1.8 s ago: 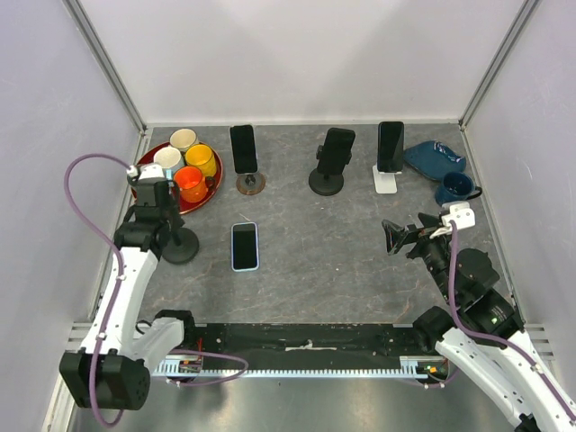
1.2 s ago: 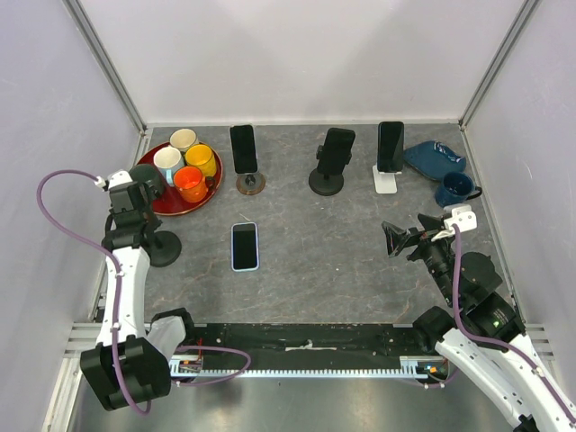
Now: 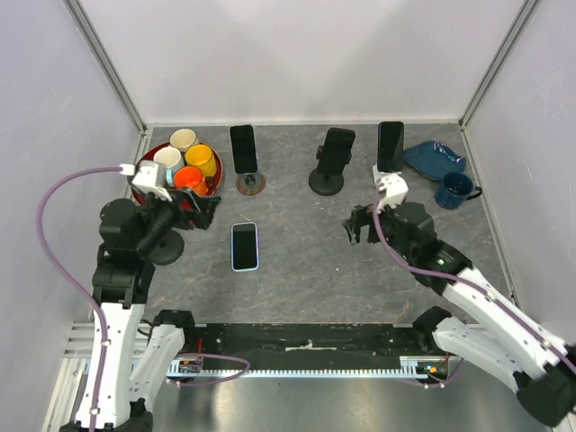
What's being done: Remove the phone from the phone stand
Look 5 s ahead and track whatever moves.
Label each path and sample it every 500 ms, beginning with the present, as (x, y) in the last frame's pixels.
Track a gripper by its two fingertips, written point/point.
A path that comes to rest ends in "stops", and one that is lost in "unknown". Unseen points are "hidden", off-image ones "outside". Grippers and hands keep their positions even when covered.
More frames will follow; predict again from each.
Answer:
black clamp phone stand: (328, 172) (328, 172) (328, 172) (328, 172) (333, 180) (308, 217) (306, 226) stops
black phone: (336, 151) (336, 151) (336, 151) (336, 151) (337, 157) (304, 194) (299, 205) (299, 209) stops
robot's left gripper: (190, 191)/(219, 196) (224, 217)/(247, 229) (224, 215)/(247, 227) (225, 217)/(248, 228) (224, 215)/(247, 227) (218, 215)/(243, 226) (215, 214)/(240, 225) (214, 214)/(239, 224) (214, 214)/(240, 224) (232, 217)/(256, 229) (273, 220)/(299, 238)
robot's right gripper: (344, 221)/(373, 211) (340, 166)/(363, 158) (337, 144)/(351, 130) (333, 151)/(339, 140) (338, 149)/(340, 147) (305, 183)/(307, 180) (300, 197)/(304, 196) (301, 201)/(306, 201) (291, 199)/(324, 195) (325, 184)/(355, 174) (332, 215)/(350, 209)

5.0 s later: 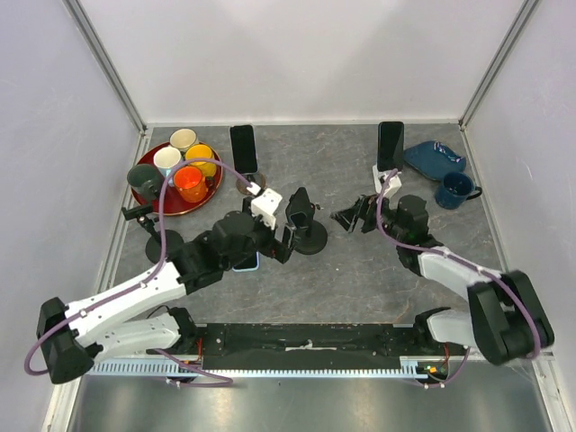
black clamp phone stand: (307, 228) (307, 228) (307, 228) (307, 228) (308, 229) (310, 234) (310, 236) (309, 238) stops
robot's left gripper: (273, 220)/(298, 238) (288, 216)/(316, 233) (291, 210)/(320, 225) (296, 203)/(313, 210) (300, 203)/(303, 205) (300, 208)/(303, 210) (300, 211)/(304, 213) (301, 212)/(304, 214) (293, 213)/(311, 222) (291, 214)/(306, 221) (295, 200)/(308, 205)
robot's right gripper: (332, 214)/(350, 209) (310, 233)/(321, 224) (300, 234)/(311, 226) (296, 235)/(308, 226) (299, 236)/(312, 226) (303, 237)/(317, 223) (301, 238)/(314, 223) (302, 235)/(309, 228) (302, 233)/(305, 230) stops

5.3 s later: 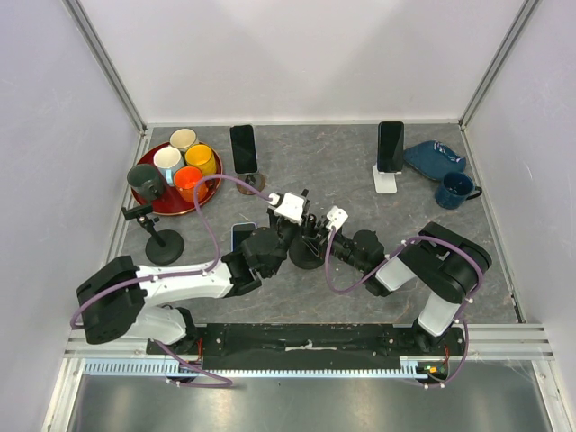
robot's left gripper: (296, 198)/(308, 203) (301, 198)/(305, 199) (299, 200)/(302, 202) (297, 207)/(300, 208) (291, 208)/(294, 209) (294, 206)/(297, 207) (302, 208)/(305, 209) (304, 210)/(307, 211) (305, 212)/(308, 213) (304, 213)/(307, 215) (298, 217)/(301, 218)
robot's right gripper: (301, 234)/(303, 231) (300, 234)/(303, 231) (300, 234)/(303, 231) (300, 236)/(303, 232) (301, 235)/(305, 231) (299, 235)/(303, 231) (302, 238)/(314, 228) (303, 231)/(320, 214) (302, 233)/(313, 218) (301, 232)/(307, 224) (299, 235)/(305, 227)

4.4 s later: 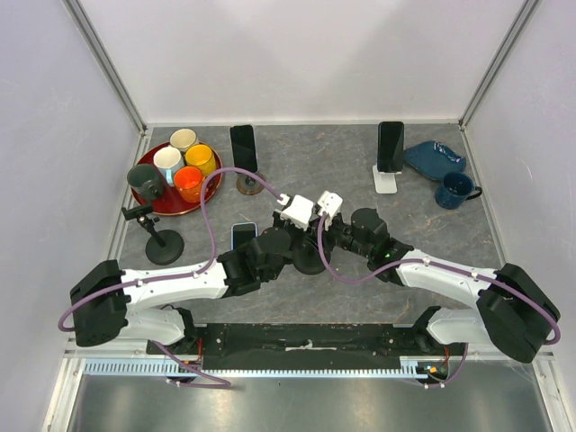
black clamp phone stand: (310, 245) (308, 246) (306, 247) (307, 244) (311, 237) (314, 233) (316, 231) (321, 230) (330, 228) stops
black phone: (299, 220) (295, 221) (292, 222) (291, 216) (296, 206) (300, 196) (297, 187) (278, 186) (254, 204) (261, 222) (264, 222)
robot's left gripper: (304, 212)/(307, 214) (299, 217)/(302, 218) (291, 217)/(294, 218) (292, 206)/(295, 206) (299, 195)/(302, 196) (303, 185)/(306, 185) (305, 177)/(308, 177) (273, 165)/(276, 165) (253, 196)/(256, 196) (261, 209)/(264, 210) (261, 210)/(263, 209)
robot's right gripper: (302, 232)/(307, 224) (299, 235)/(305, 227) (298, 235)/(304, 227) (300, 230)/(306, 223) (306, 222)/(313, 216) (307, 220)/(314, 213) (306, 219)/(314, 213) (315, 217)/(323, 211) (325, 214)/(339, 207) (322, 211)/(349, 194) (294, 236)/(314, 207)

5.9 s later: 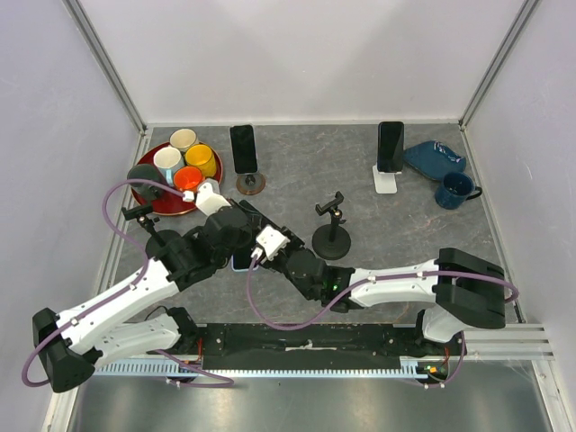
black phone: (261, 225) (262, 232) (265, 227) (266, 234) (267, 237) (267, 239) (270, 241) stops
robot's left gripper: (256, 216)/(258, 214) (236, 220)/(253, 207) (200, 191)/(233, 189) (210, 190)/(245, 199) (205, 191)/(240, 199) (205, 191)/(239, 199) (205, 191)/(239, 200) (204, 191)/(238, 199) (203, 191)/(238, 199) (216, 192)/(250, 204) (281, 192)/(304, 214)
robot's right gripper: (262, 243)/(276, 228) (266, 243)/(267, 242) (272, 239)/(274, 238) (271, 248)/(273, 248) (268, 249)/(270, 249) (268, 253)/(270, 254) (268, 254)/(276, 255) (275, 251)/(287, 251) (268, 241)/(293, 235) (289, 208)/(318, 194) (369, 196)/(408, 194)

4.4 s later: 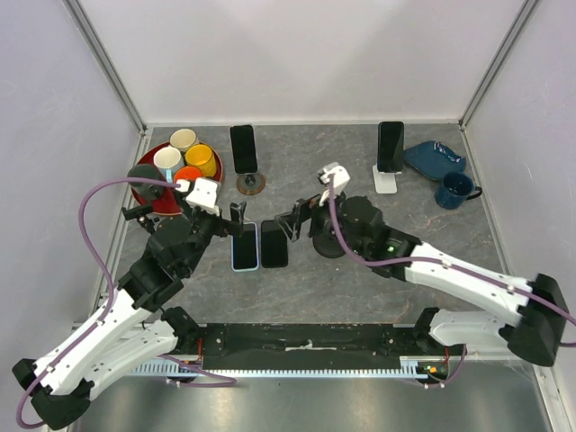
black clamp phone stand: (331, 227) (331, 227) (333, 226) (335, 225) (338, 224) (336, 226) (305, 198) (217, 198) (201, 218) stops
robot's left gripper: (210, 191)/(244, 201) (270, 193)/(295, 213) (314, 197)/(330, 220) (325, 193)/(332, 203) (328, 203)/(334, 213) (324, 214)/(328, 220) (301, 187)/(307, 194) (203, 193)/(212, 196) (183, 215)/(191, 216) stops
robot's right gripper: (278, 215)/(305, 201) (357, 194)/(394, 189) (397, 199)/(436, 202) (396, 201)/(434, 204) (395, 201)/(433, 204) (394, 201)/(432, 204) (393, 202)/(431, 204) (389, 202)/(427, 204) (388, 203)/(426, 203) stops

